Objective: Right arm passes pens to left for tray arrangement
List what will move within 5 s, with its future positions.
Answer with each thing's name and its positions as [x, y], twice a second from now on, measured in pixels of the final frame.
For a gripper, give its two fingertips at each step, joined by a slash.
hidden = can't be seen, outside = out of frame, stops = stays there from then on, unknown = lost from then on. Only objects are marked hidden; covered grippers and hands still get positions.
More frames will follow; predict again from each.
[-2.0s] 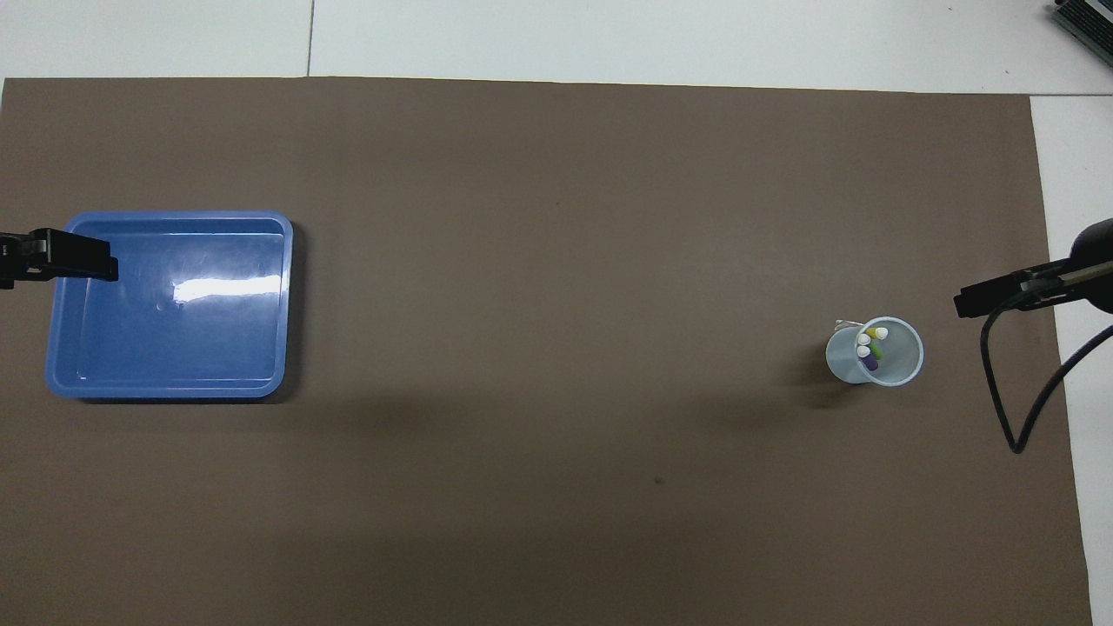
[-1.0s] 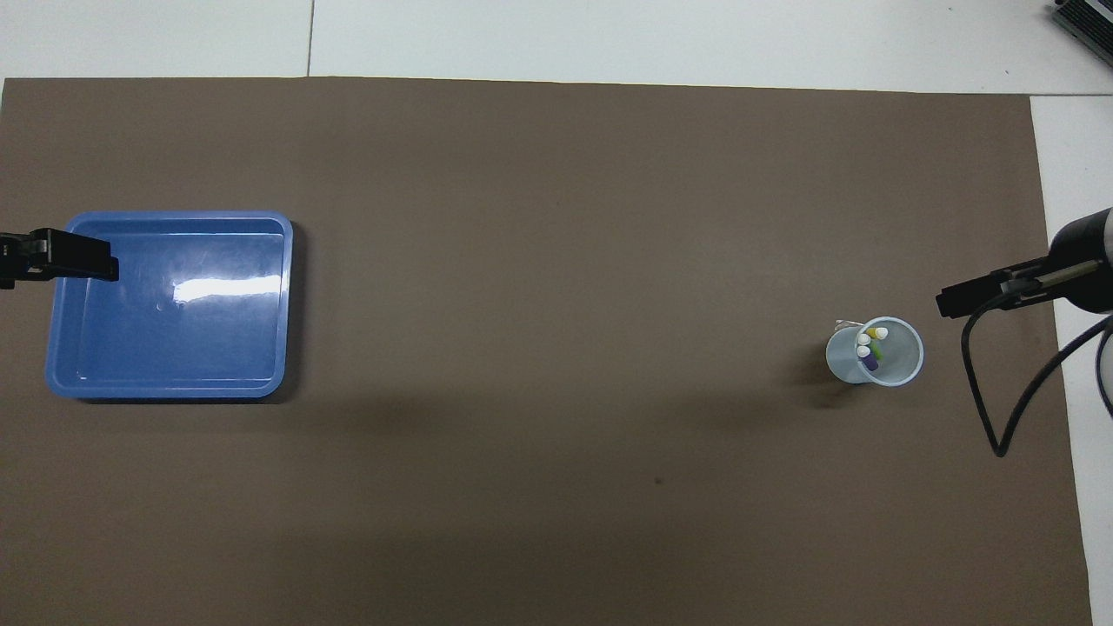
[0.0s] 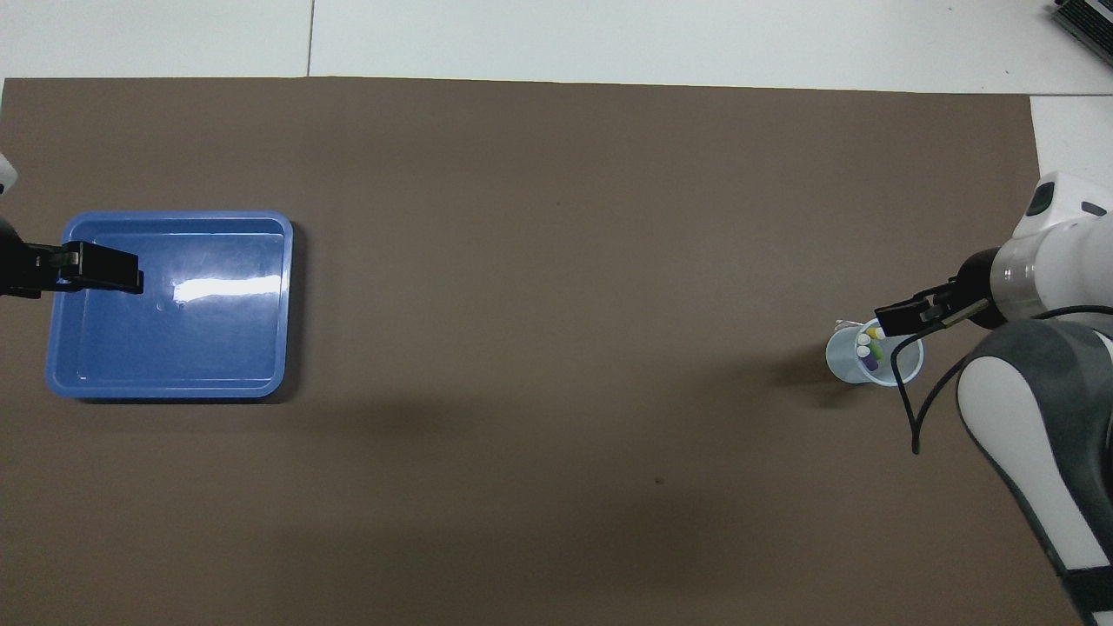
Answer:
yellow pen: [869, 334] hidden hidden hidden [869, 334] [869, 334] [869, 334] [871, 334] [887, 333] [888, 325] [743, 289]
robot's left gripper: [131, 281]/[33, 286] [140, 297]/[44, 303] [191, 315]/[109, 331] [264, 314]/[207, 358] [306, 296]/[280, 367] [357, 300]/[350, 379] [372, 318]/[363, 396] [357, 313]/[352, 394] [355, 312]/[351, 394] [350, 308]/[350, 392] [350, 300]/[357, 387]
robot's right gripper: [953, 286]/[883, 315] [924, 303]/[863, 333] [907, 315]/[862, 338] [901, 319]/[865, 337] [901, 325]/[872, 338] [898, 320]/[874, 332] [894, 316]/[870, 328] [886, 321]/[875, 326] [913, 318]/[902, 323] [930, 309]/[917, 317] [784, 278]/[771, 279]

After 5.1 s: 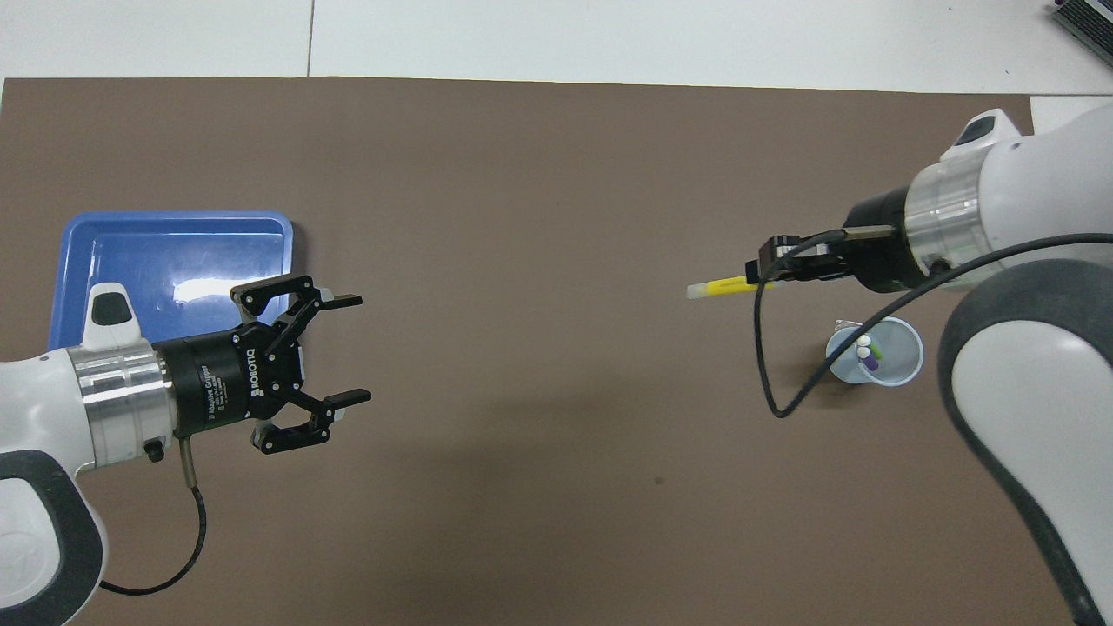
yellow pen: [727, 285] [595, 293] [520, 327] [521, 325] [522, 325] [522, 325] [523, 326] [525, 330] [527, 336] [526, 384] [392, 398]
robot's left gripper: [354, 299]/[363, 386] [414, 285]/[436, 374] [453, 285]/[484, 371] [483, 297]/[510, 379] [501, 293]/[526, 368] [512, 288]/[535, 358] [521, 296]/[537, 343] [529, 310]/[534, 326] [537, 318]/[542, 334] [530, 364]/[525, 378] [402, 381]/[391, 390]
robot's right gripper: [764, 274]/[751, 274] [618, 287]/[605, 283] [541, 324]/[527, 320] [543, 323]/[530, 318] [544, 323]/[530, 318] [545, 322]/[531, 317] [545, 322]/[531, 317] [547, 321]/[533, 316] [565, 322]/[528, 308] [703, 312]/[630, 302] [836, 324]/[765, 346]

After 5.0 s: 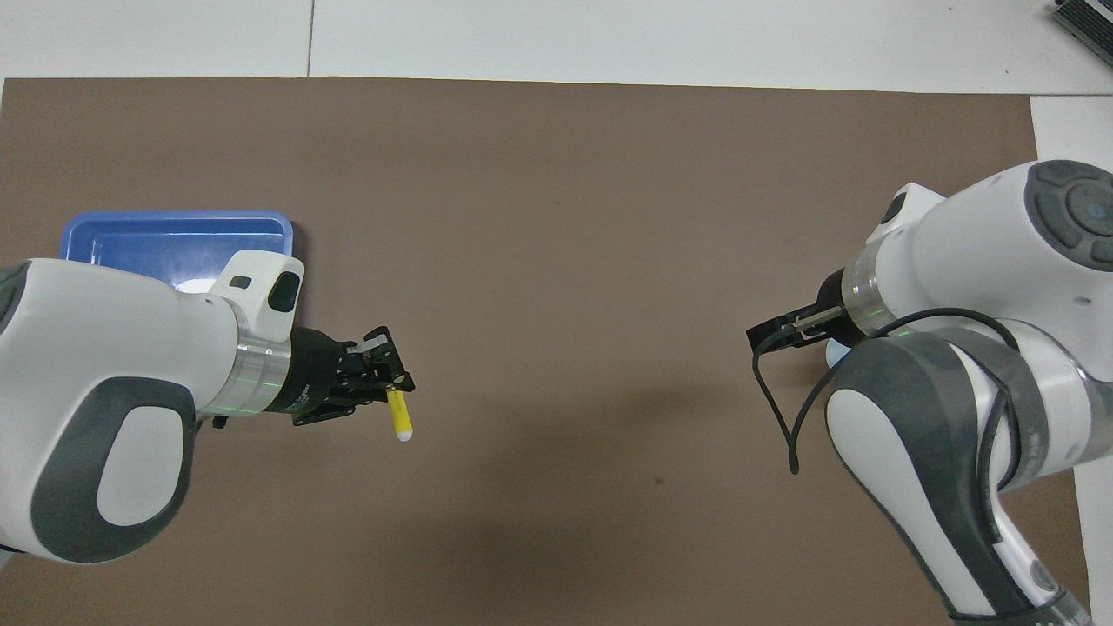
yellow pen: [395, 398] [280, 382] [204, 367] [215, 331] [228, 314] [238, 302] stops
purple pen: hidden hidden hidden hidden hidden [871, 356] [901, 355] [809, 348] [687, 320] [589, 307] [523, 305]
robot's left gripper: [406, 381]/[394, 389] [297, 383]/[283, 386] [217, 369]/[202, 370] [225, 332]/[211, 332] [240, 315]/[227, 316] [249, 301]/[237, 302] [240, 299]/[228, 299] [265, 297]/[220, 296] [278, 257]/[219, 277] [305, 211]/[264, 267] [377, 191]/[361, 269]
robot's right gripper: [833, 323]/[762, 344] [900, 341]/[846, 373] [896, 344]/[847, 367] [885, 352]/[848, 363] [877, 353]/[858, 358] [885, 350]/[872, 354] [928, 347]/[914, 352] [846, 341]/[832, 345] [720, 314]/[706, 310] [614, 313]/[601, 304] [541, 317]/[529, 307]

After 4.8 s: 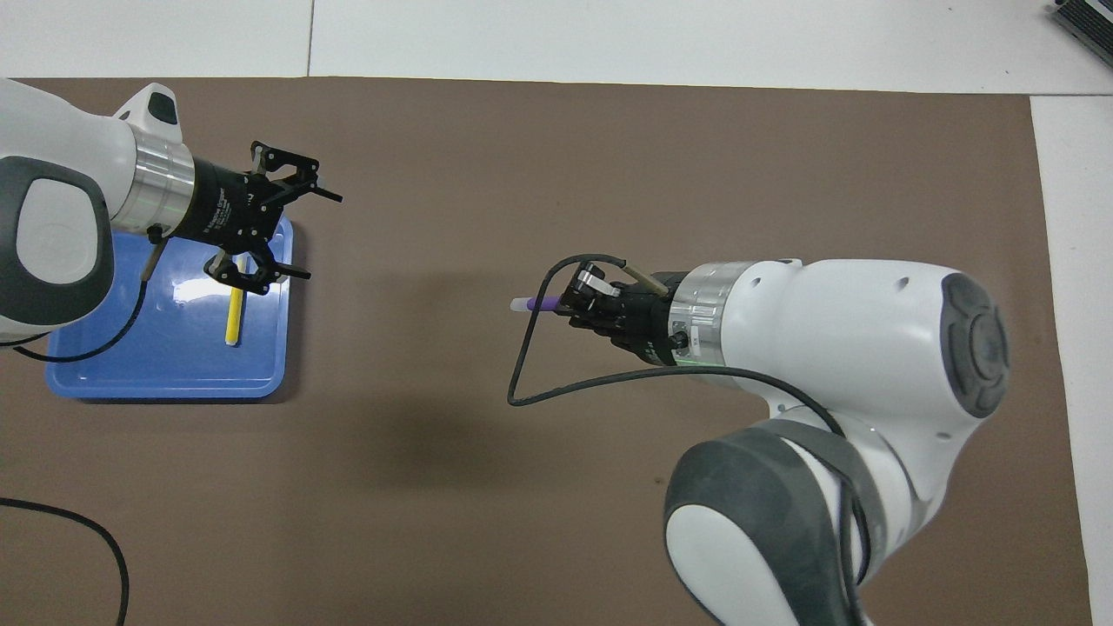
purple pen: [548, 304] [494, 306] [494, 306] [494, 306] [496, 304] [496, 304] [496, 304] [494, 306] [489, 308] [457, 318] [354, 335]
robot's left gripper: [336, 196]/[308, 268] [427, 202]/[416, 280] [474, 231]/[466, 311] [489, 250]/[480, 327] [498, 266]/[489, 341] [516, 272]/[508, 346] [512, 277]/[506, 337] [511, 299]/[510, 314] [509, 300]/[507, 315] [496, 310]/[492, 325] [388, 328]/[378, 338]
robot's right gripper: [571, 316]/[559, 307] [519, 320]/[508, 310] [517, 321]/[506, 311] [518, 320]/[507, 310] [520, 318]/[509, 308] [520, 318]/[509, 308] [520, 318]/[509, 308] [520, 320]/[509, 310] [517, 322]/[506, 312] [539, 330]/[501, 294] [644, 352]/[576, 327]

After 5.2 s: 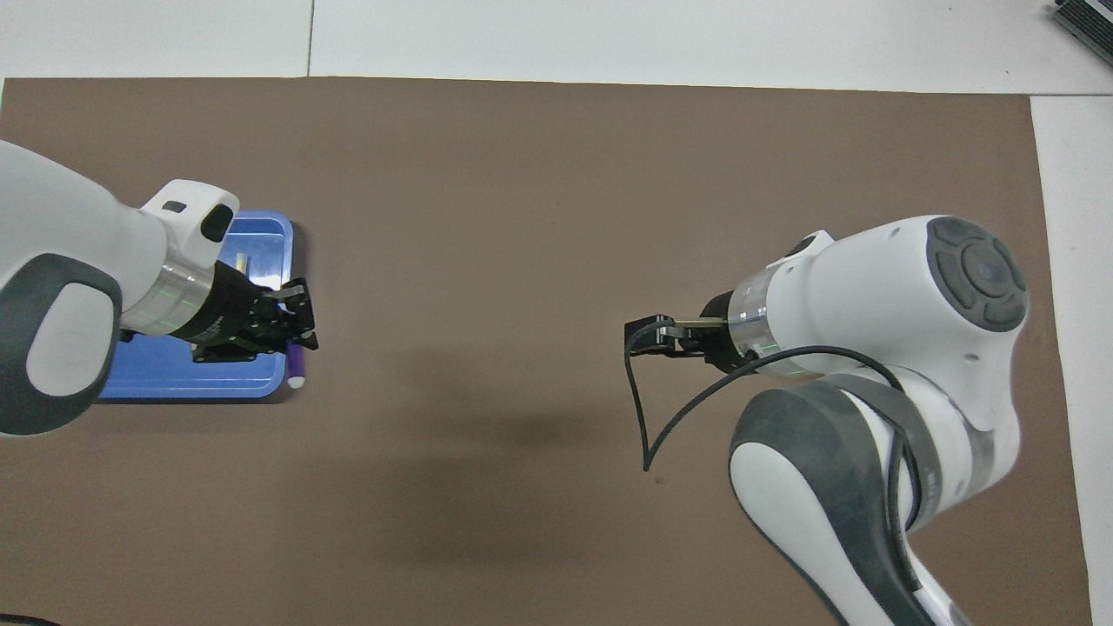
purple pen: [294, 344] [160, 337] [155, 320] [162, 310] [175, 306] [187, 305] stops
green pen: hidden hidden hidden hidden hidden hidden hidden [878, 362] [914, 354] [851, 346] [729, 314]
robot's left gripper: [314, 339]/[302, 346] [175, 343]/[161, 343] [157, 326]/[144, 324] [172, 311]/[160, 310] [185, 308]/[173, 306] [193, 306]/[179, 304] [214, 305]/[172, 302] [219, 277]/[158, 278] [235, 260]/[174, 272] [271, 230]/[223, 279] [348, 222]/[318, 298]
robot's right gripper: [702, 354]/[631, 347] [857, 321]/[805, 360] [891, 322]/[859, 359] [890, 324]/[861, 351] [881, 333]/[860, 350] [878, 338]/[856, 354] [872, 339]/[859, 348] [883, 340]/[872, 348] [938, 327]/[926, 336] [884, 322]/[872, 331] [756, 291]/[742, 291]

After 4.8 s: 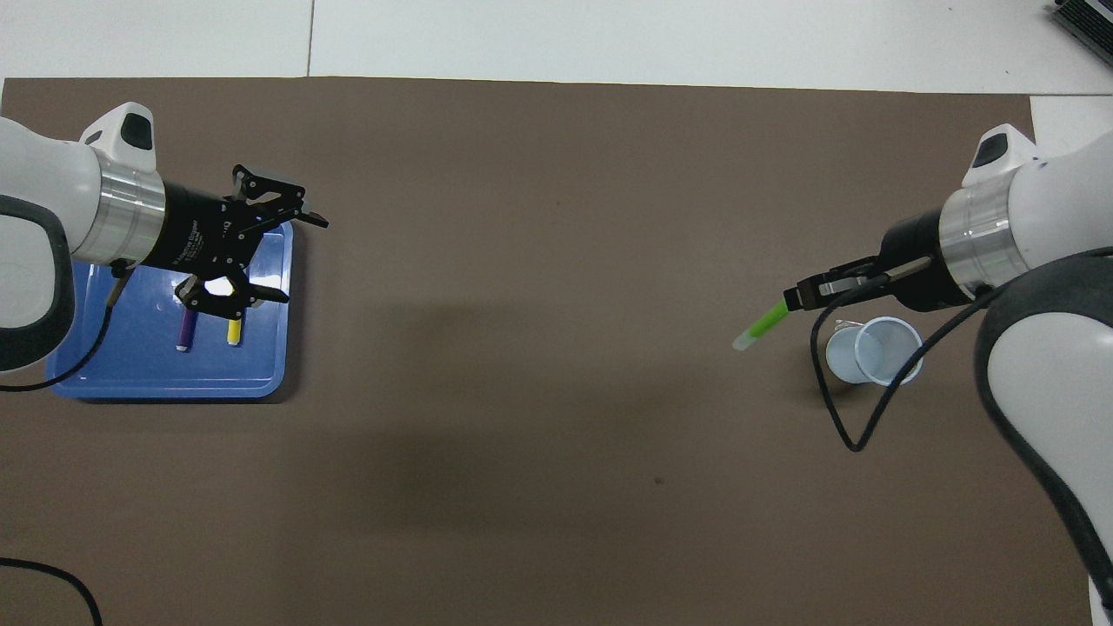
green pen: [769, 320] [638, 302] [532, 289] [492, 285] [493, 285] [494, 285] [493, 287] [498, 293] [463, 329] [315, 359] [199, 339]
robot's left gripper: [320, 221]/[284, 291] [393, 216]/[382, 301] [429, 208]/[442, 293] [481, 230]/[492, 316] [502, 246]/[510, 322] [507, 260]/[512, 308] [509, 274]/[510, 291] [507, 277]/[509, 293] [487, 312]/[483, 328] [309, 344]/[296, 352] [159, 348]/[144, 348]
robot's right gripper: [801, 297]/[788, 301] [659, 295]/[645, 289] [570, 284]/[558, 273] [538, 286]/[527, 273] [539, 286]/[528, 273] [539, 287]/[529, 274] [539, 288]/[529, 275] [538, 291]/[527, 279] [597, 327]/[544, 279] [798, 364]/[723, 342] [884, 361]/[807, 340]

